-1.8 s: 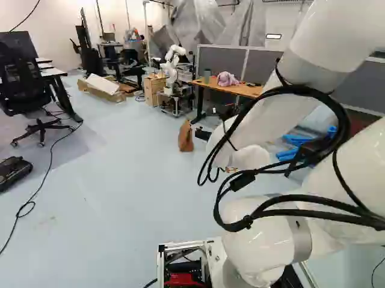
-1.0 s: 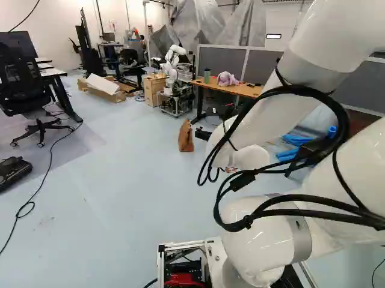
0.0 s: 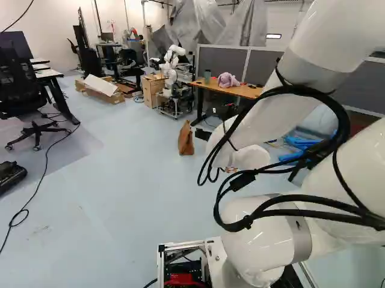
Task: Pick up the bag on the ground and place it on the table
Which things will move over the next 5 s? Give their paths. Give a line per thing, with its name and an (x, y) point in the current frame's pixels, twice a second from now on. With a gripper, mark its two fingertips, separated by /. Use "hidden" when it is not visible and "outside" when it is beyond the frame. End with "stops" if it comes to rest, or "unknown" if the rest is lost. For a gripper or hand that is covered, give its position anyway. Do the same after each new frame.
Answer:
brown paper bag: (186, 139) (186, 142) (186, 145) (186, 149) (186, 153) (186, 157) (186, 160) (186, 164) (187, 168) (187, 172) (188, 177)

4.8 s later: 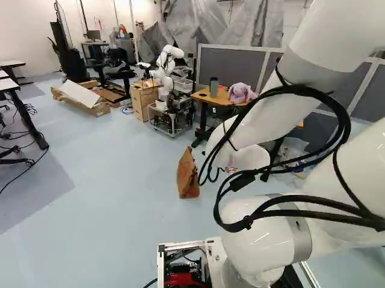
brown paper bag: (188, 175) (188, 181) (189, 186) (190, 190) stops
robot's right gripper: (200, 130)/(226, 129) (200, 130)/(226, 129) (200, 130)/(226, 129) (200, 130)/(226, 129) (199, 127)/(224, 126) (196, 126)/(220, 125) (194, 133)/(217, 132) (192, 144)/(213, 142) (190, 152)/(211, 150) (189, 159)/(209, 157) (188, 163)/(208, 161)

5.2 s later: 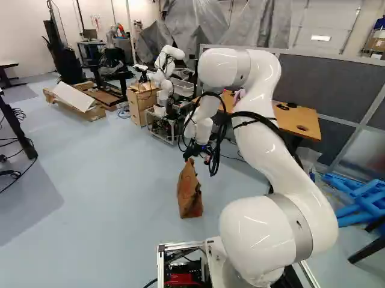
robot's right gripper: (188, 164)/(207, 162) (188, 165)/(206, 163) (187, 167)/(205, 165) (187, 169)/(204, 167) (187, 172)/(204, 170) (186, 175)/(203, 173) (186, 178)/(203, 176) (186, 181)/(202, 179) (189, 184)/(199, 183) (194, 183)/(194, 183) (194, 180)/(195, 180)

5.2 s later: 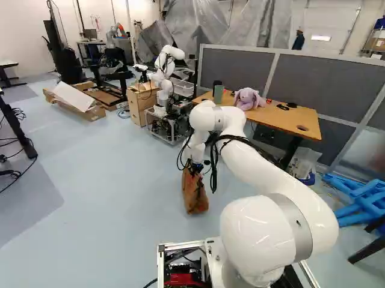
brown paper bag: (194, 190) (196, 187) (196, 183) (196, 180) (196, 176) (196, 172) (197, 169) (197, 165) (198, 163) (199, 161) (199, 158)
robot's right gripper: (194, 179)/(195, 179) (194, 176)/(195, 176) (195, 172)/(195, 172) (195, 169)/(195, 169) (195, 166)/(196, 165) (195, 162)/(196, 162) (196, 158)/(196, 158) (196, 154)/(197, 154) (197, 152)/(197, 152) (198, 150)/(198, 150) (198, 148)/(199, 147)

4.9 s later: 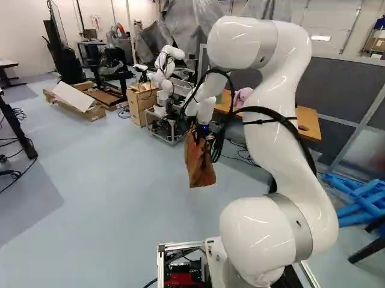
brown paper bag: (199, 158) (200, 155) (201, 151) (202, 148) (203, 143) (203, 136) (203, 131) (203, 130) (204, 129) (204, 127) (204, 120)
robot's right gripper: (198, 148)/(199, 148) (199, 145)/(200, 145) (200, 143)/(201, 143) (201, 140)/(202, 140) (201, 134)/(202, 134) (201, 127)/(202, 127) (202, 122)/(202, 122) (202, 119)/(203, 119) (202, 120)/(203, 120) (203, 118)/(203, 118) (203, 111)/(203, 111)

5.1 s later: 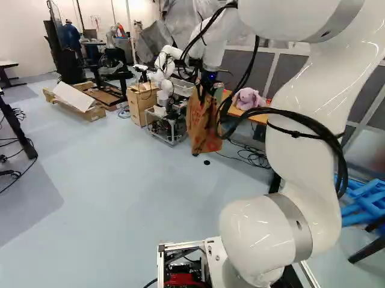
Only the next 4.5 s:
brown paper bag: (204, 119) (204, 113) (205, 109) (205, 104) stops
robot's right gripper: (203, 109)/(203, 109) (203, 103)/(204, 103) (203, 98)/(204, 98) (204, 93)/(205, 93) stops

